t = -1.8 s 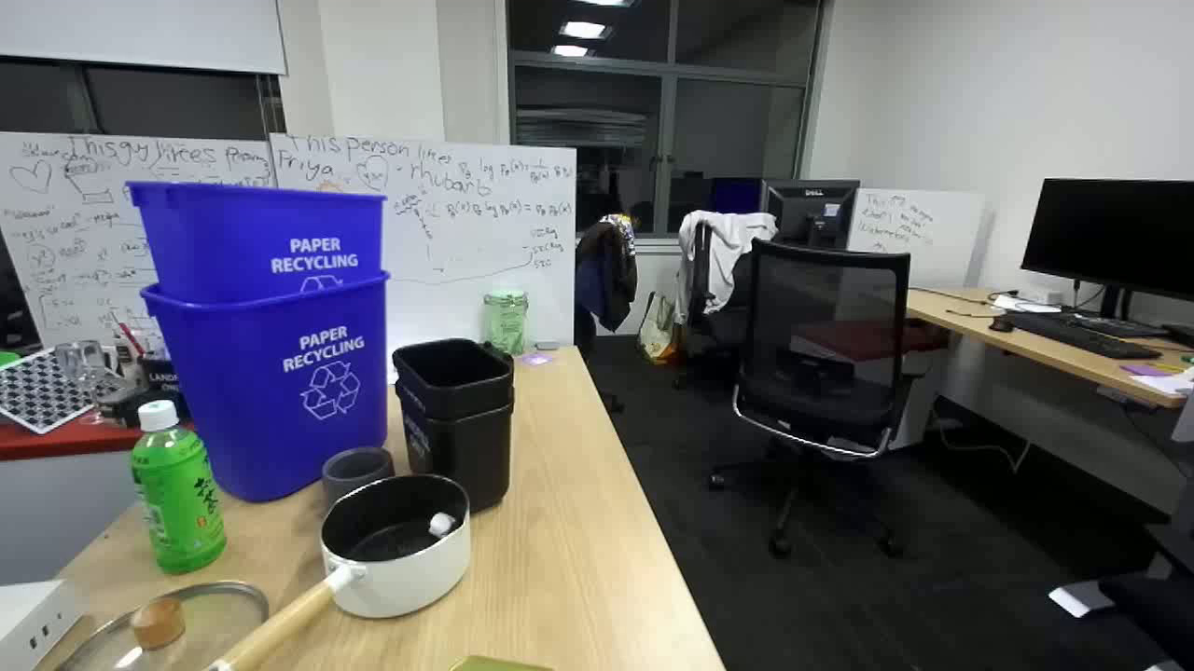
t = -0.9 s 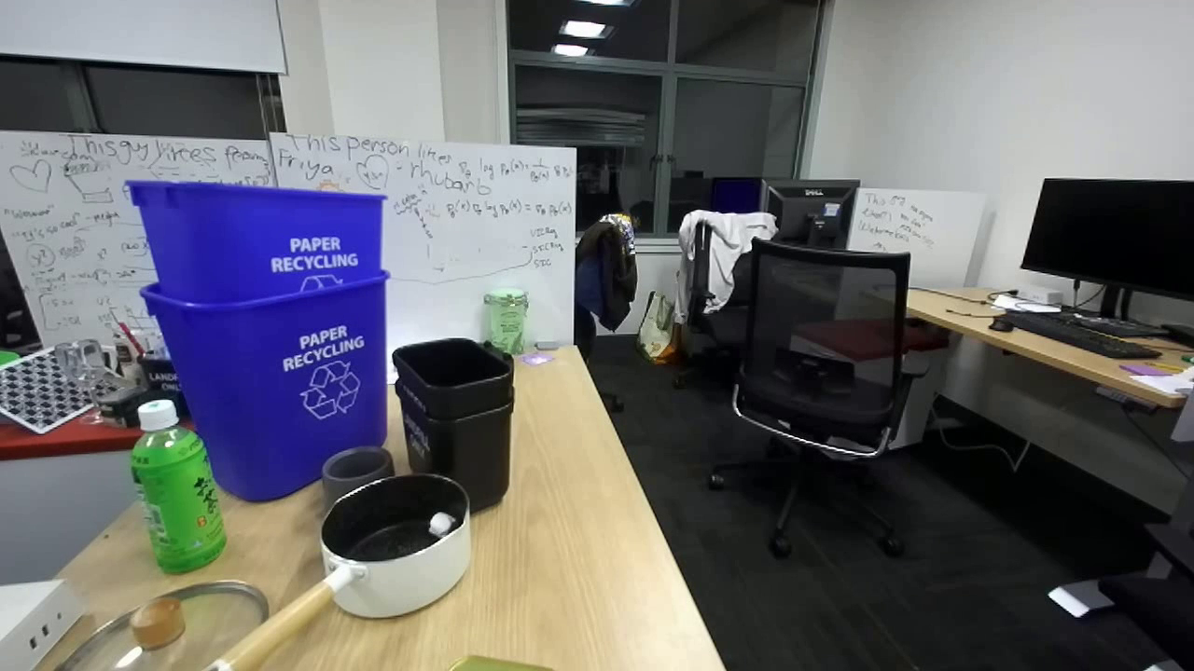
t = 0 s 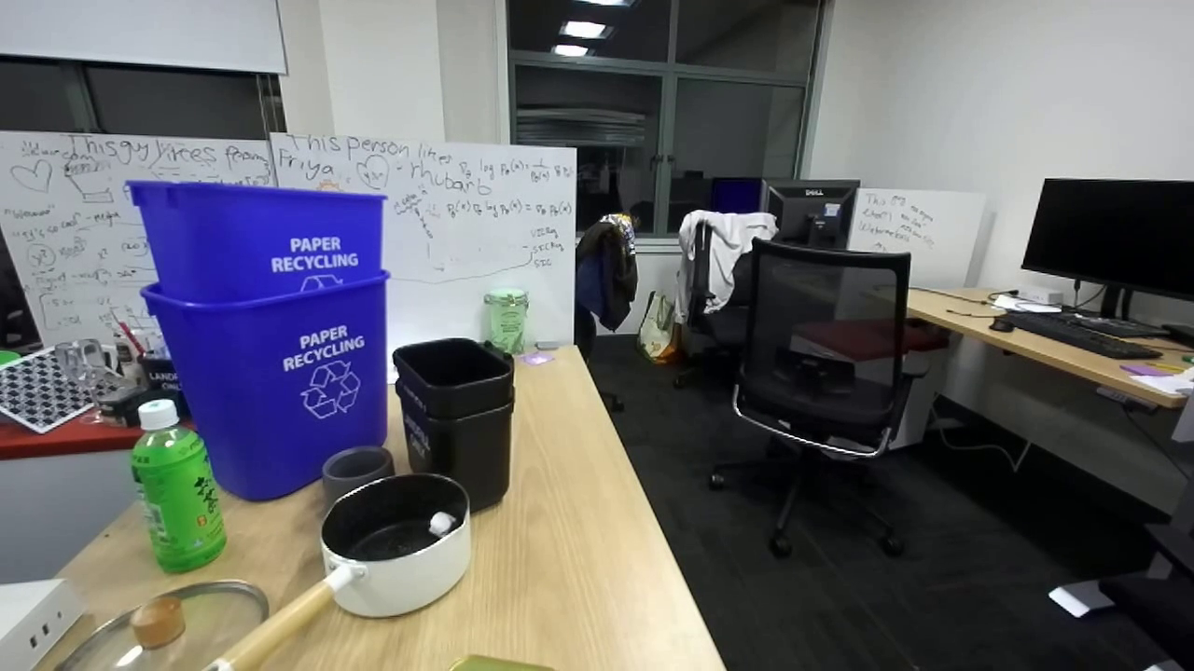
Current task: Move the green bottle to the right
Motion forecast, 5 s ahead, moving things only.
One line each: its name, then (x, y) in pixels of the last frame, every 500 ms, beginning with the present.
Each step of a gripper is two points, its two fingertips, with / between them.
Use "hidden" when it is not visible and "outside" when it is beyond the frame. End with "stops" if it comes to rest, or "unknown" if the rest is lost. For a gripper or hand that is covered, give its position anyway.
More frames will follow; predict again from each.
gripper: outside outside (50, 384)/outside (38, 348)/outside (4, 307)/outside (3, 308)/outside (3, 308)/outside (62, 341)/outside (128, 376)/(41, 408) (193, 380)/(120, 408) (163, 422)/(96, 443)

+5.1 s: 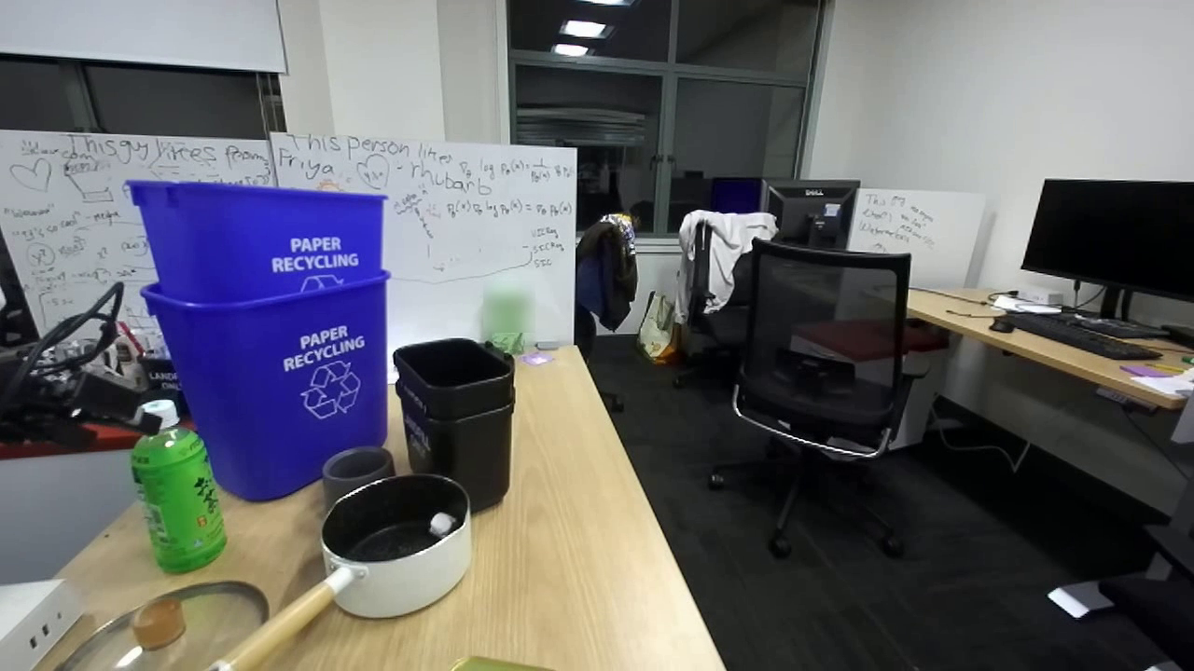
gripper: (154, 425)/(93, 441) (140, 427)/(117, 431) (141, 430)/(140, 430) (138, 416)/(138, 416) (131, 403)/(120, 403) (134, 404)/(114, 405) (139, 409)/(109, 411) (146, 424)/(85, 432) (192, 432)/(133, 441) (206, 432)/(168, 435) (207, 429)/(182, 427)

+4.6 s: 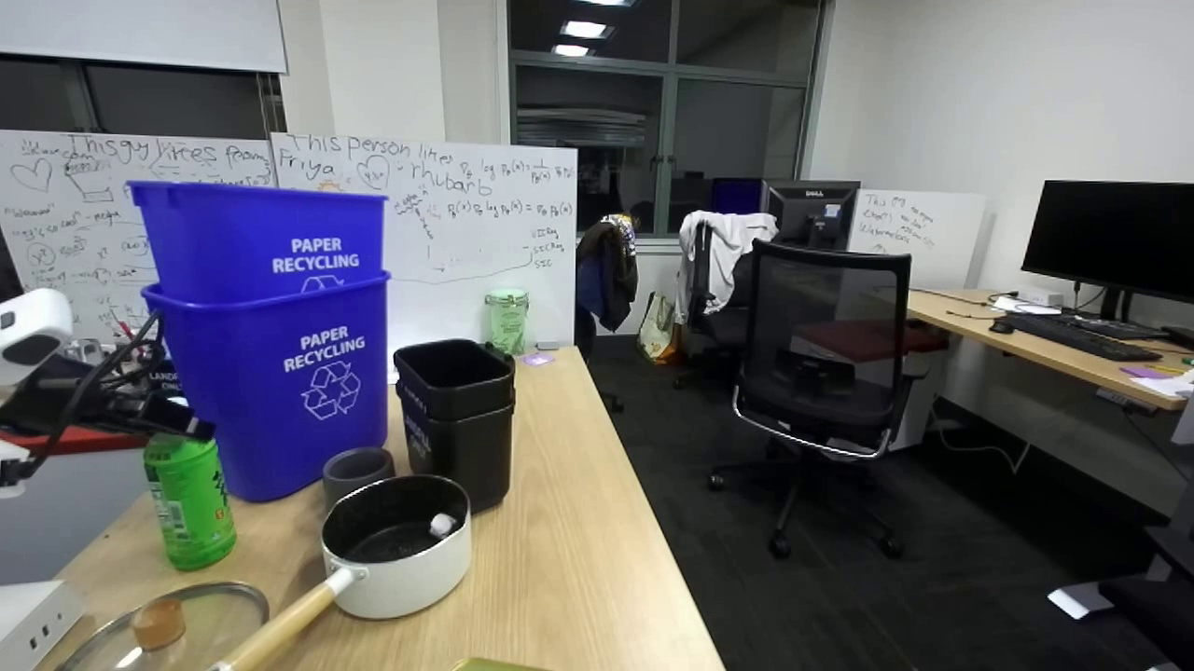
green tea bottle: (188, 486) (179, 489) (170, 491) (183, 444) (213, 393) (216, 388) (230, 381) (283, 352) (328, 340) (328, 341) (343, 354)
gripper: (208, 430)/(174, 432) (206, 425)/(184, 423) (201, 424)/(183, 421) (207, 375)/(189, 372) (236, 321)/(218, 320) (232, 316)/(214, 317) (236, 313)/(218, 313) (299, 268)/(282, 269) (347, 249)/(331, 252) (341, 252)/(325, 255) (358, 258)/(343, 261)

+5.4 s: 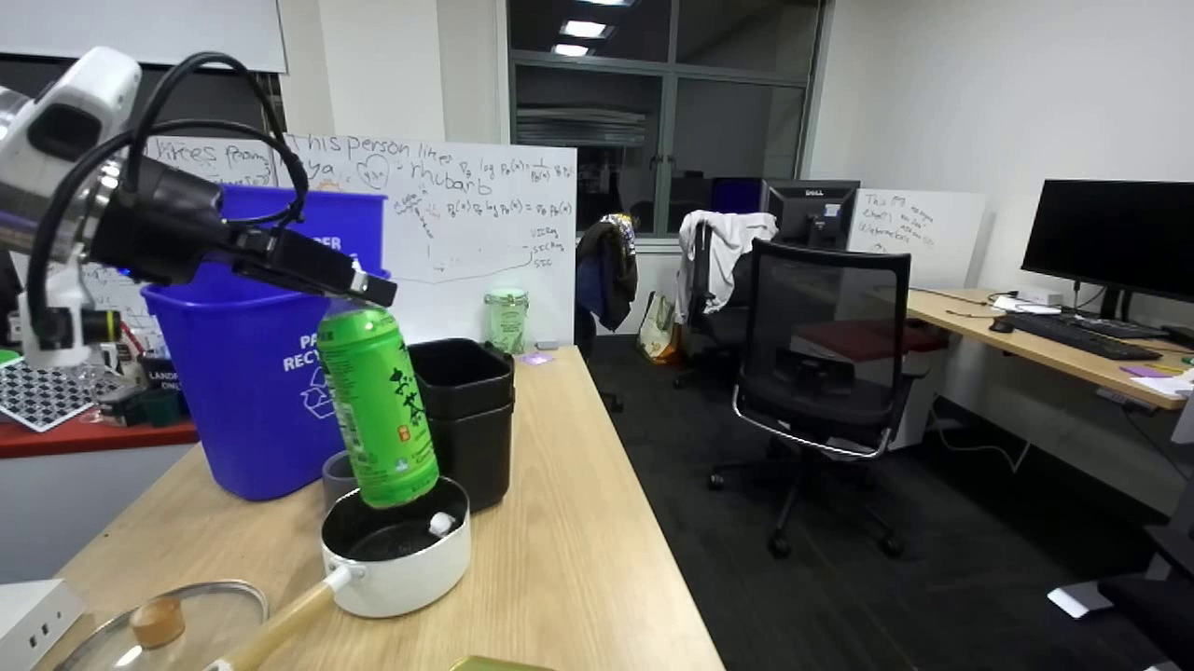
green tea bottle: (377, 395) (373, 512) (361, 546) (334, 559) (307, 567) (304, 568) (304, 568) (304, 568) (292, 583) (270, 611) (247, 639)
gripper: (392, 291)/(378, 294) (404, 400)/(395, 395) (403, 452)/(400, 439) (371, 462)/(376, 446) (343, 468)/(352, 453) (342, 467)/(352, 452) (342, 467)/(352, 452) (342, 467)/(352, 452) (340, 469)/(350, 455) (322, 510)/(336, 489) (279, 582)/(301, 552)

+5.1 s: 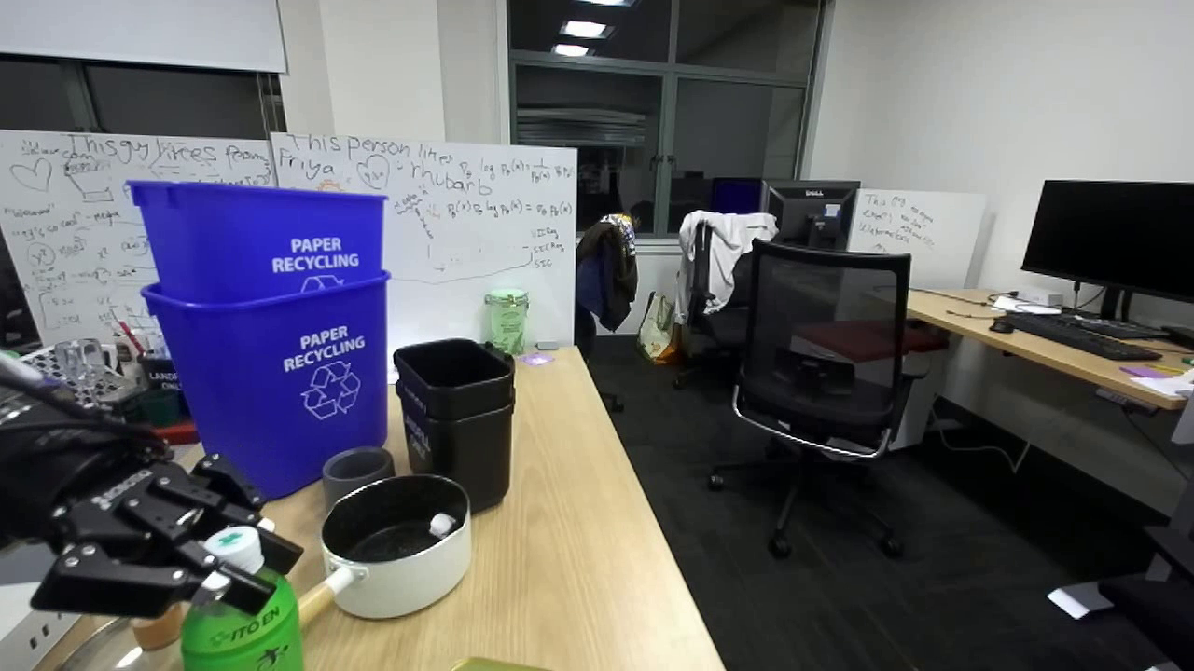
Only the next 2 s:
green tea bottle: (244, 643) (202, 657) (193, 660) stops
gripper: (270, 591)/(294, 559) (225, 631)/(253, 595) (174, 669)/(239, 590) (157, 669)/(239, 571) (177, 584)/(253, 502)

